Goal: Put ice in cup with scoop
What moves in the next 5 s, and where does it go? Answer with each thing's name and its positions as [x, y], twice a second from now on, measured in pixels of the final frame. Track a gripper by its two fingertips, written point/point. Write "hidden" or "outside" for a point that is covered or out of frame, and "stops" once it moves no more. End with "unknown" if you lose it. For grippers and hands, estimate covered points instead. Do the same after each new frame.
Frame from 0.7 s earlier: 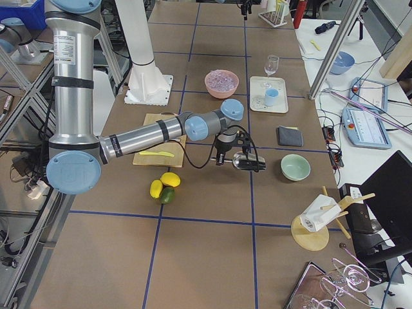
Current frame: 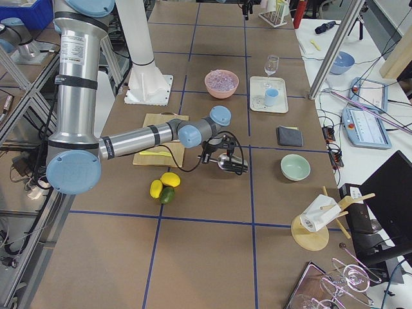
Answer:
metal scoop: [229, 163] [226, 162] [223, 161] [221, 160] hidden hidden hidden hidden [221, 160] stops
robot's left gripper: [251, 14]/[247, 20] [251, 14]/[247, 20] [252, 14]/[247, 20] [252, 14]/[247, 20] [251, 14]/[247, 20] [252, 5]/[247, 11] outside outside stops
robot's right gripper: [205, 159]/[204, 163] [200, 157]/[199, 161] [199, 156]/[198, 159] [201, 147]/[198, 161] [214, 141]/[213, 157] [225, 167]/[228, 185] [223, 190]/[226, 211] [221, 194]/[223, 216] [222, 193]/[222, 216] [222, 192]/[222, 215] [221, 187]/[219, 210]

